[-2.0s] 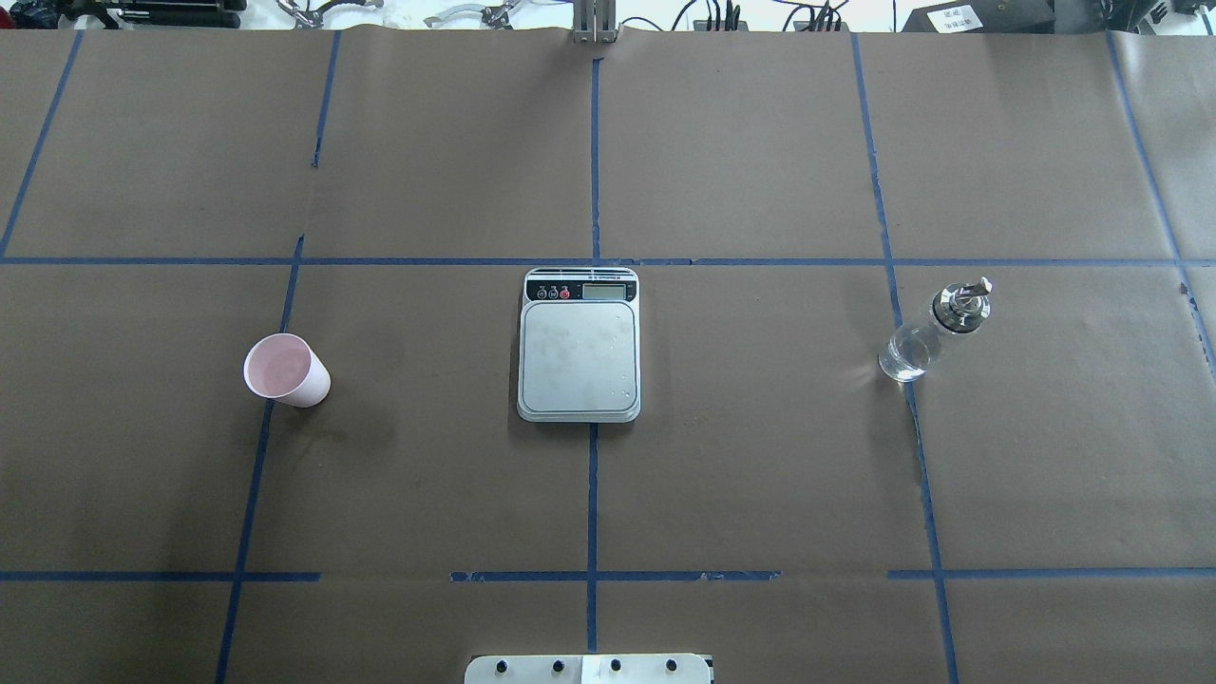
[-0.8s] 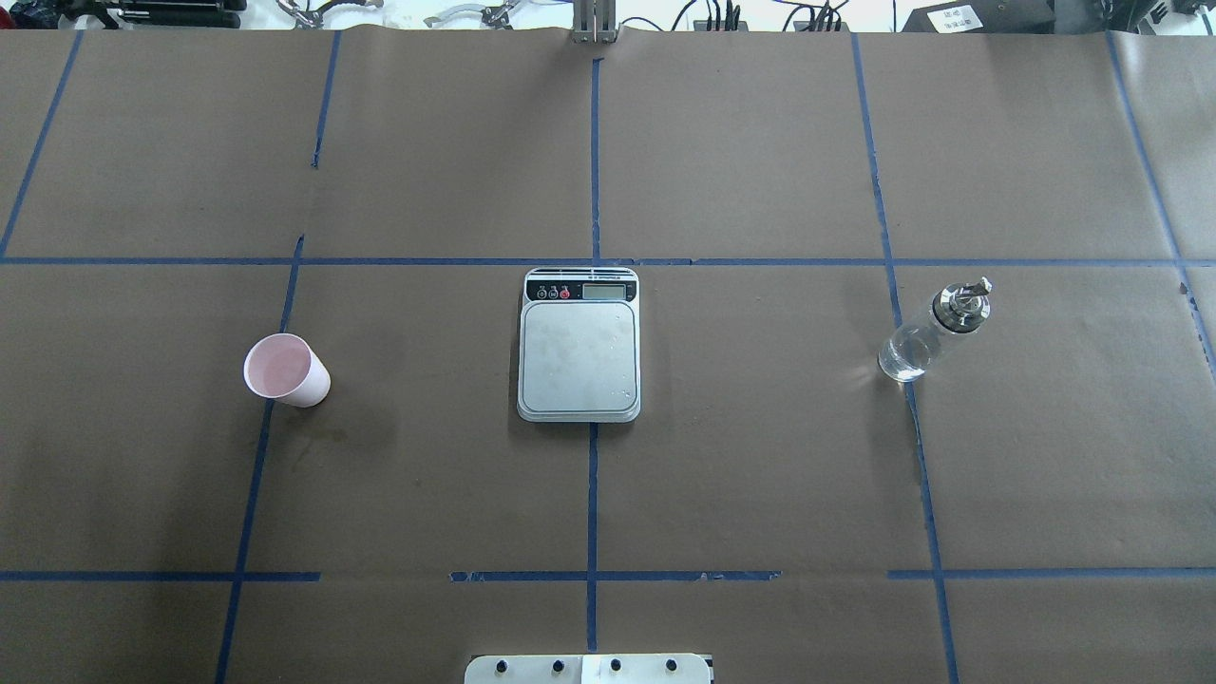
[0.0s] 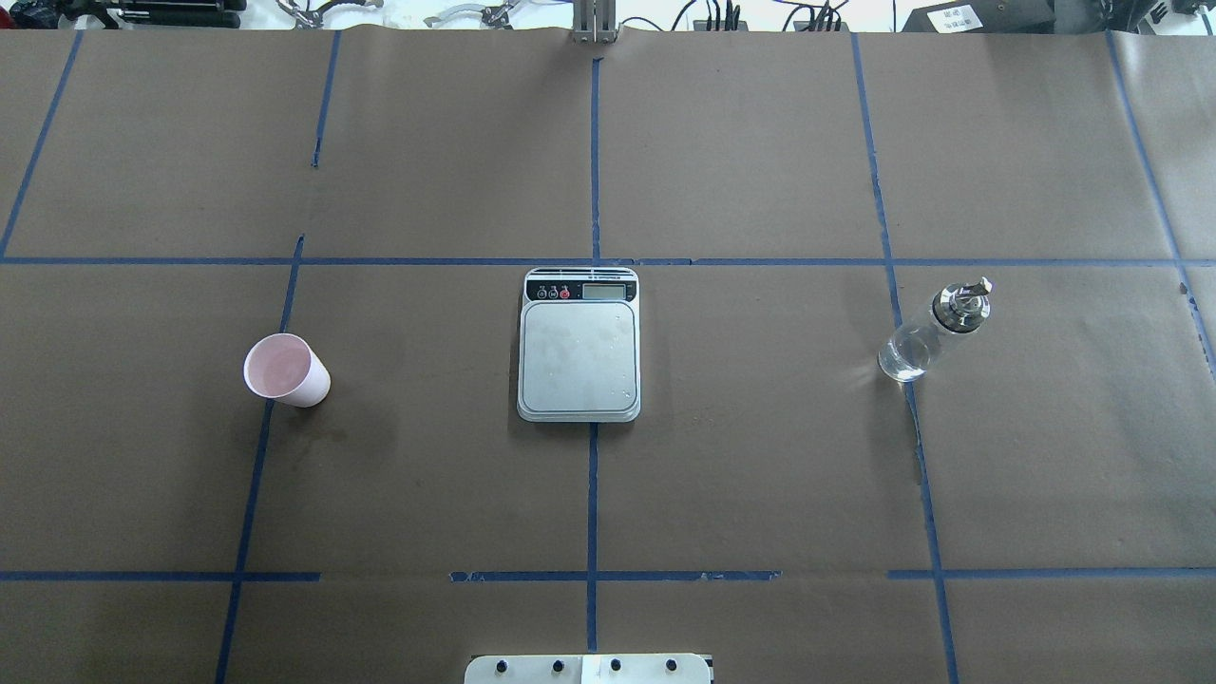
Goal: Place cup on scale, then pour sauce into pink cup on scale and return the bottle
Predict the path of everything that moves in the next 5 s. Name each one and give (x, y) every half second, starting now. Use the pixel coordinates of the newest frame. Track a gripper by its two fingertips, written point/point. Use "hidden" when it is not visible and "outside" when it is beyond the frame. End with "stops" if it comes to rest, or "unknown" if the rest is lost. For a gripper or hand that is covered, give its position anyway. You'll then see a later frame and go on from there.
pink cup: (287, 371) (287, 371) (287, 371) (287, 371) (287, 371) (290, 370) (300, 369) (333, 356) (446, 312) (531, 284) (560, 297)
robot's left gripper: outside outside outside/(18, 249) (148, 347)/(193, 340) (233, 369)/(263, 361) (237, 370)/(265, 364) (258, 370)/(259, 370) (295, 357)/(296, 357) (416, 306)/(418, 306) (498, 269)/(499, 269) (534, 298)/(536, 298)

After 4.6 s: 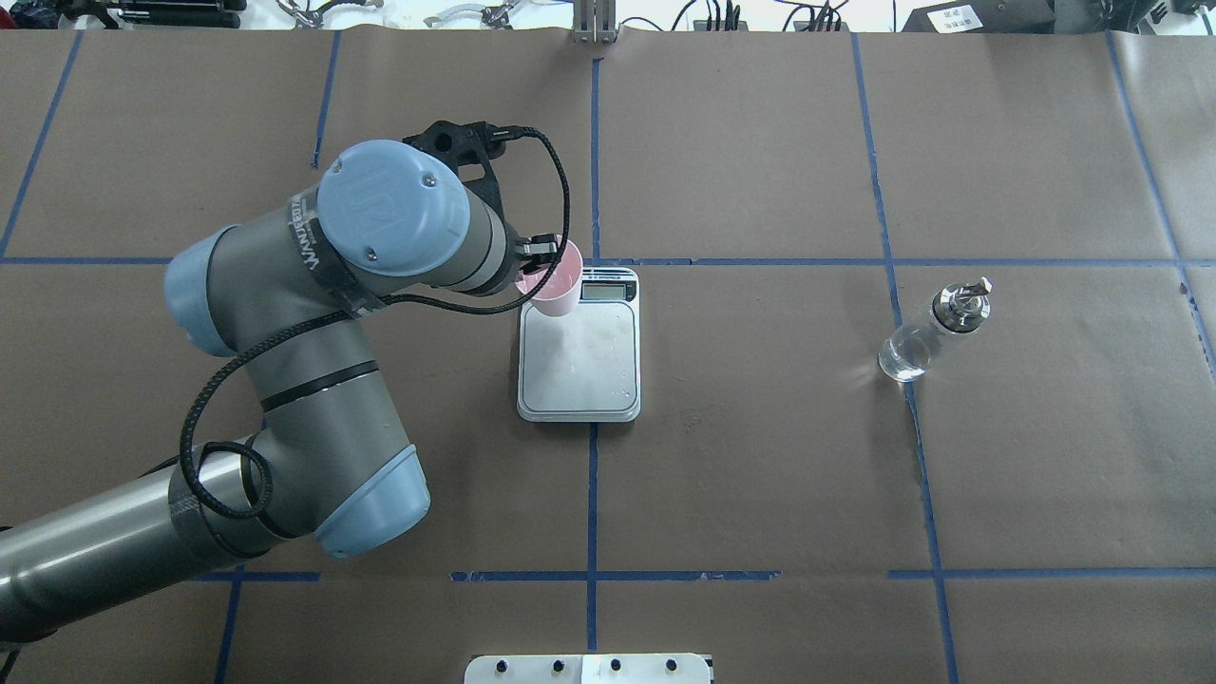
pink cup: (551, 277) (563, 303) (574, 327) stops
robot's left gripper: (513, 271)/(514, 271) (537, 308)/(539, 308) (541, 321)/(542, 320) (541, 324)/(543, 324) (536, 328)/(540, 327) (513, 313)/(549, 313) (416, 267)/(497, 277) (162, 188)/(245, 220) outside outside outside
robot's right gripper: outside outside outside outside outside outside outside (1142, 202)/(1206, 202) (1036, 244)/(1104, 257) (961, 318)/(1037, 333) (921, 368)/(998, 377)

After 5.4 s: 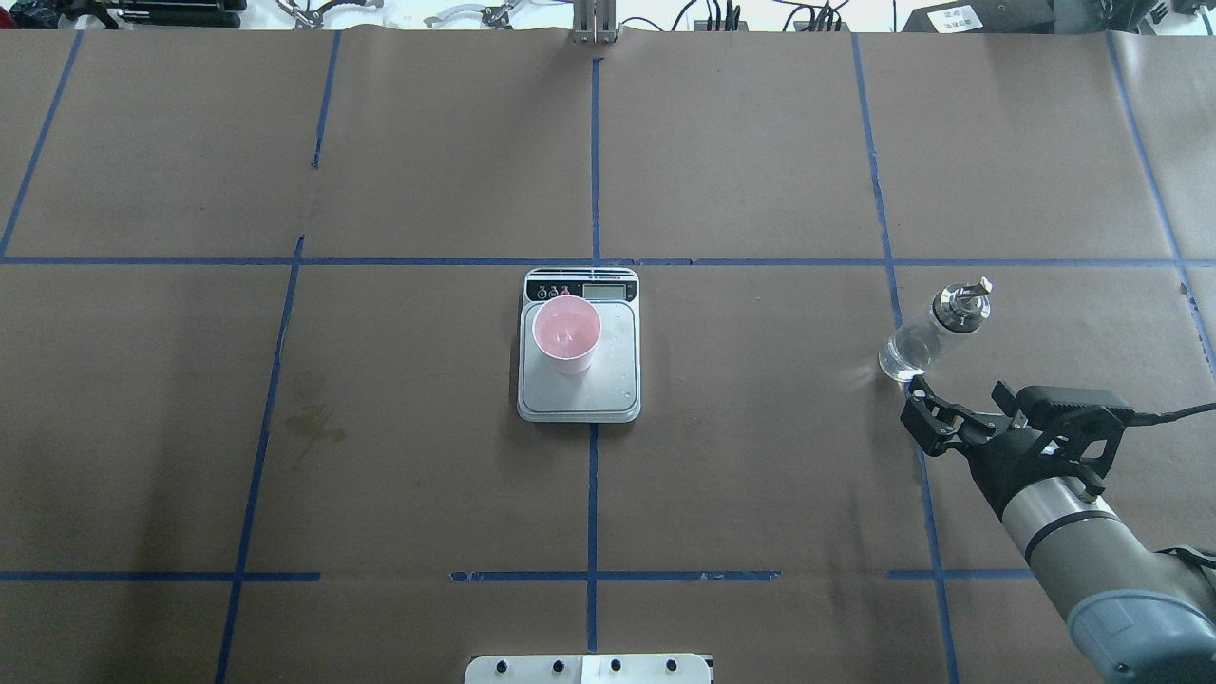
clear glass bottle with metal spout: (933, 332) (933, 332) (933, 332) (933, 332) (933, 332) (933, 332) (933, 332) (935, 331) (939, 329) (937, 321) (905, 302)
robot's right gripper: (915, 382)/(992, 387) (913, 381)/(989, 386) (894, 374)/(970, 379) (886, 370)/(961, 373) (892, 363)/(967, 366) (899, 346)/(975, 350) (885, 331)/(959, 336) (893, 323)/(967, 330) (897, 318)/(966, 324) (905, 302)/(959, 305) (876, 287)/(935, 284)

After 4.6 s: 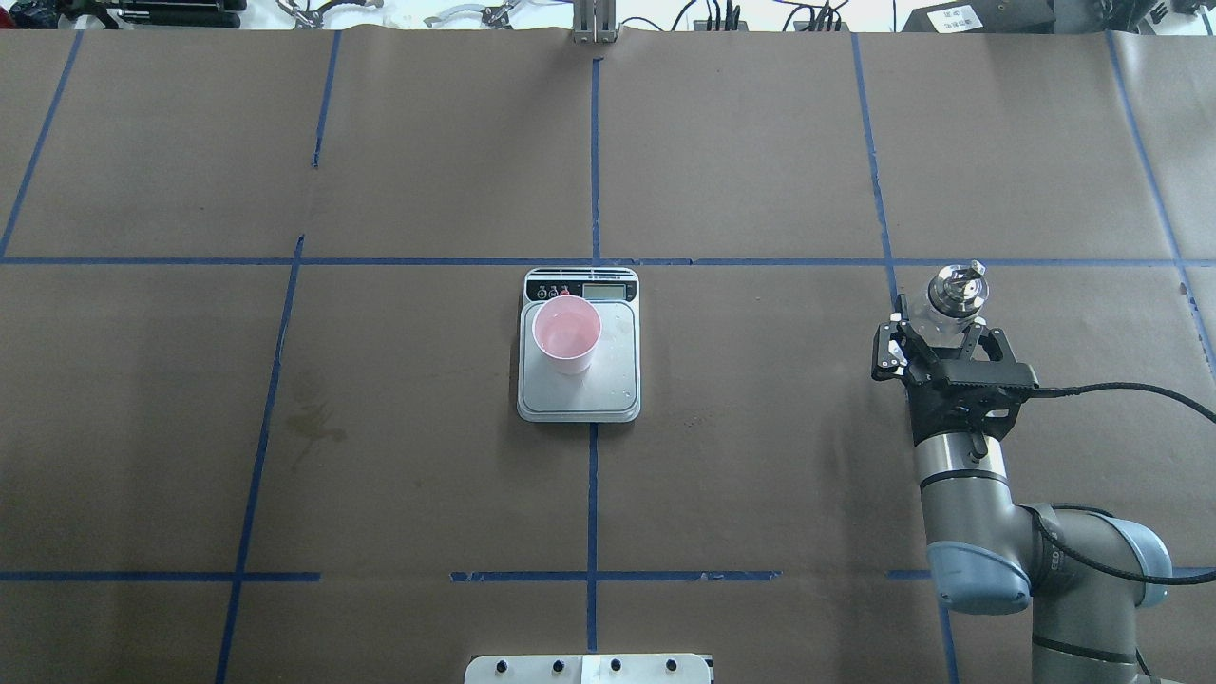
clear glass bottle with metal spout: (935, 317) (895, 296) (853, 290) (771, 300) (710, 302) (703, 299) (701, 296) (700, 293) stops
robot's right gripper: (901, 298)/(957, 300) (861, 283)/(920, 279) (822, 283)/(881, 273) (754, 296)/(806, 272) (694, 300)/(729, 273) (701, 299)/(725, 270) (706, 295)/(716, 264) (707, 290)/(708, 260) (710, 283)/(704, 255) stops

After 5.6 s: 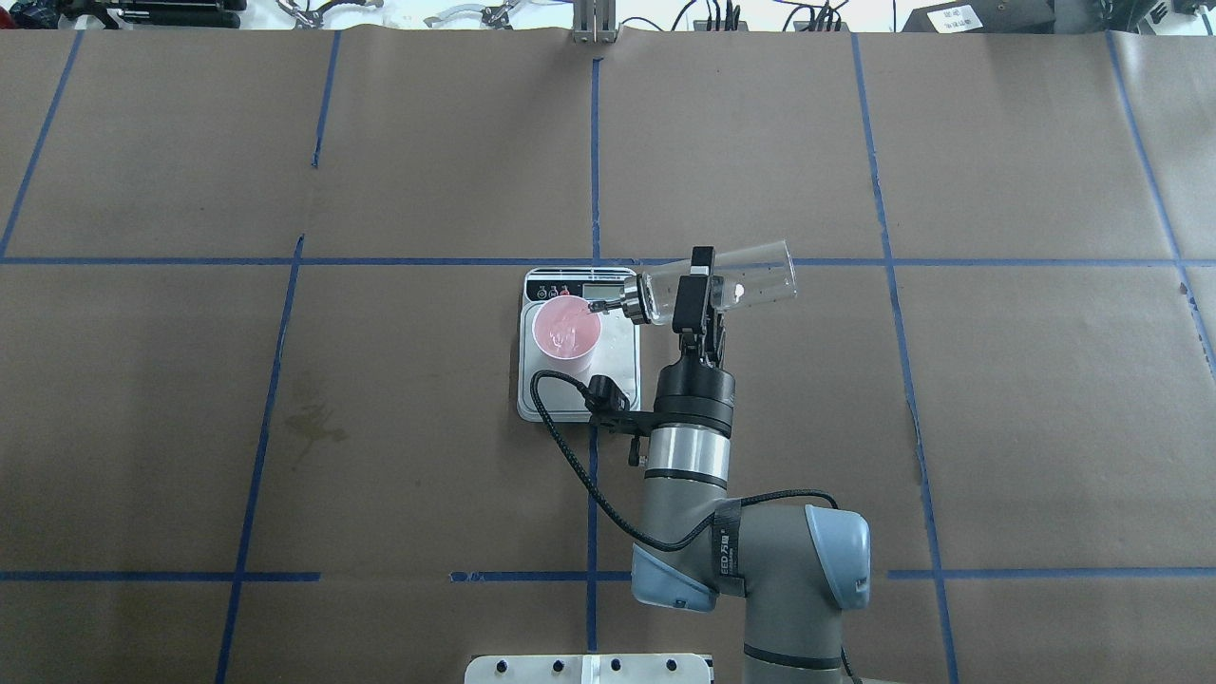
clear glass bottle with metal spout: (703, 283) (703, 283) (699, 283) (692, 283) (697, 293) (708, 303) (773, 314) (853, 326) (925, 337) stops
robot's right gripper: (713, 280)/(704, 252) (713, 280)/(704, 252) (706, 277)/(700, 250) (696, 279)/(701, 250) (682, 288)/(706, 258) (688, 298)/(732, 271) (737, 303)/(792, 284) (842, 313)/(896, 299) (884, 323)/(935, 313) stops

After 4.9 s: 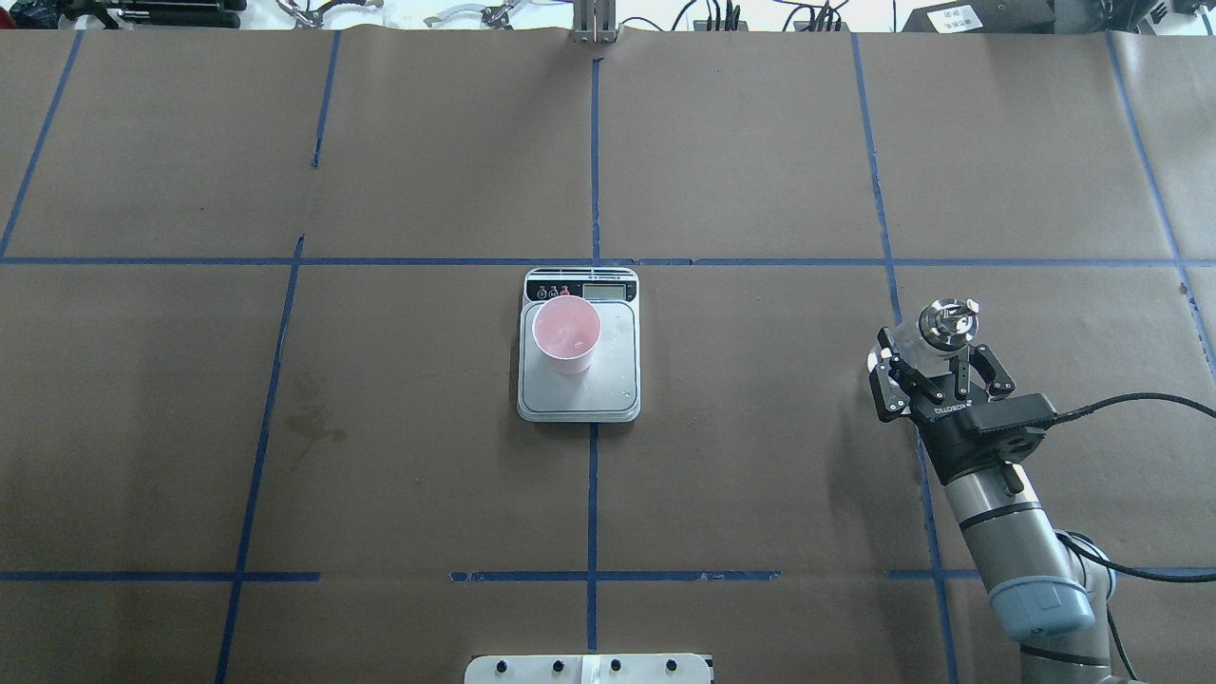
robot's right gripper: (884, 330)/(935, 320) (878, 330)/(929, 320) (870, 337)/(939, 324) (867, 339)/(939, 326) (866, 336)/(939, 322) (877, 320)/(955, 309) (901, 316)/(984, 307) (906, 296)/(995, 289) (914, 276)/(1006, 269) (876, 325)/(968, 307) (789, 404)/(881, 364)

